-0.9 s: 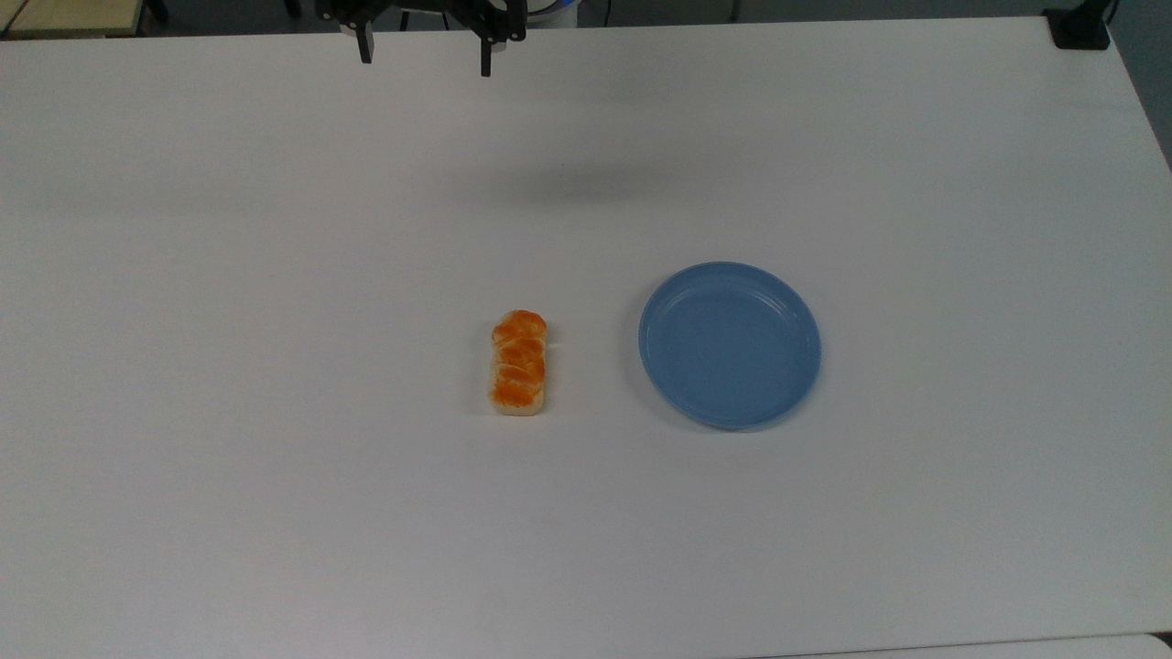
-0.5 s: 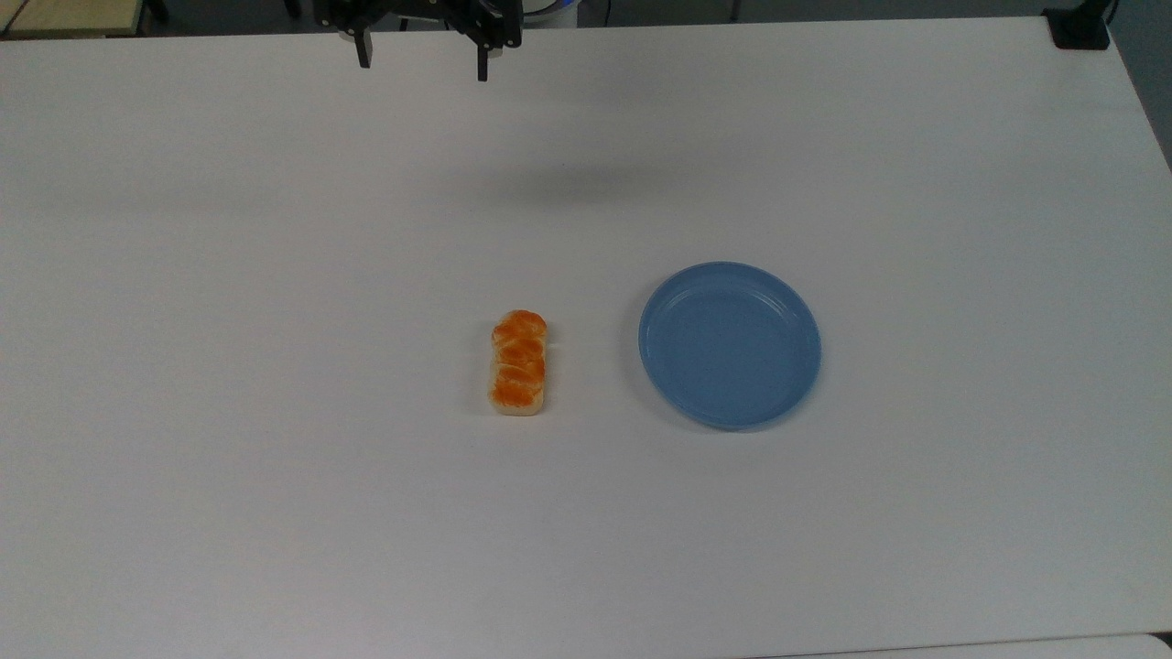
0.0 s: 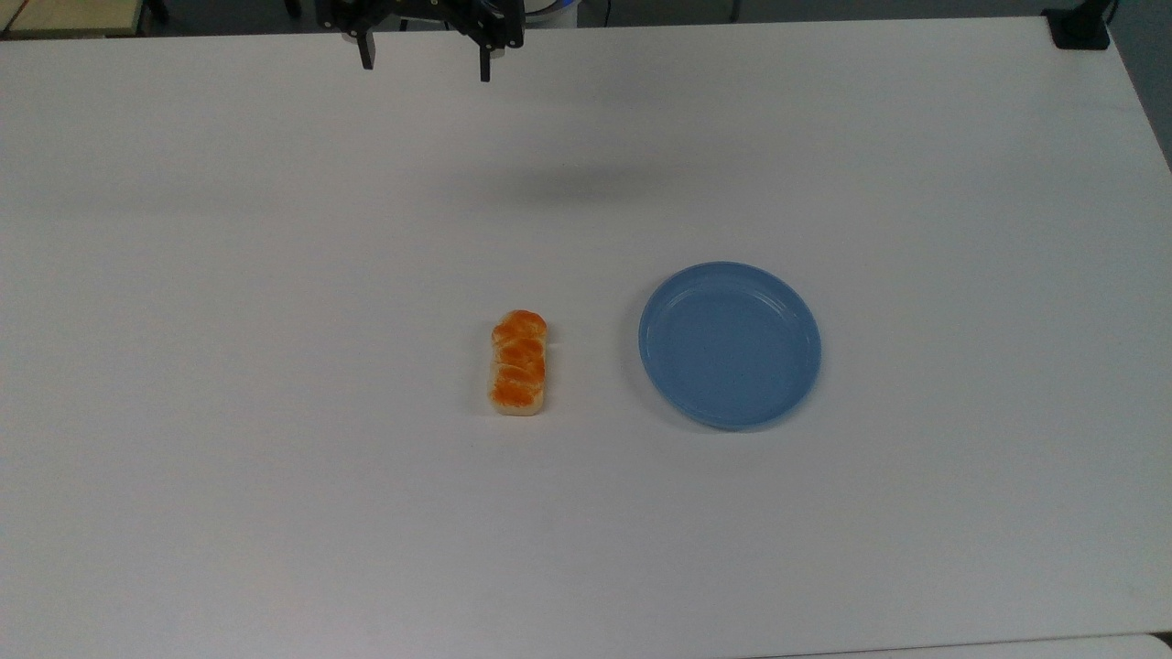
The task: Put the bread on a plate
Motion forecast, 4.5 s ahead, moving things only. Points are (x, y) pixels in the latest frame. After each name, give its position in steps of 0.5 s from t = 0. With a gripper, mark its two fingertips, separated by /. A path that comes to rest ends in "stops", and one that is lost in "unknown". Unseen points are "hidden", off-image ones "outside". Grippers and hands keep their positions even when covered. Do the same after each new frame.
golden bread loaf: (520, 362) (520, 362) (520, 362) (520, 362) (521, 363) (533, 366) (651, 329) (713, 339) stops
gripper: (376, 69)/(482, 79) (379, 133)/(485, 140) (443, 273)/(538, 277) (495, 340)/(578, 344) (491, 361)/(568, 367) (510, 374)/(554, 378) (628, 335)/(678, 336) (700, 340)/(749, 341) (685, 343)/(764, 345) (546, 250)/(639, 260)

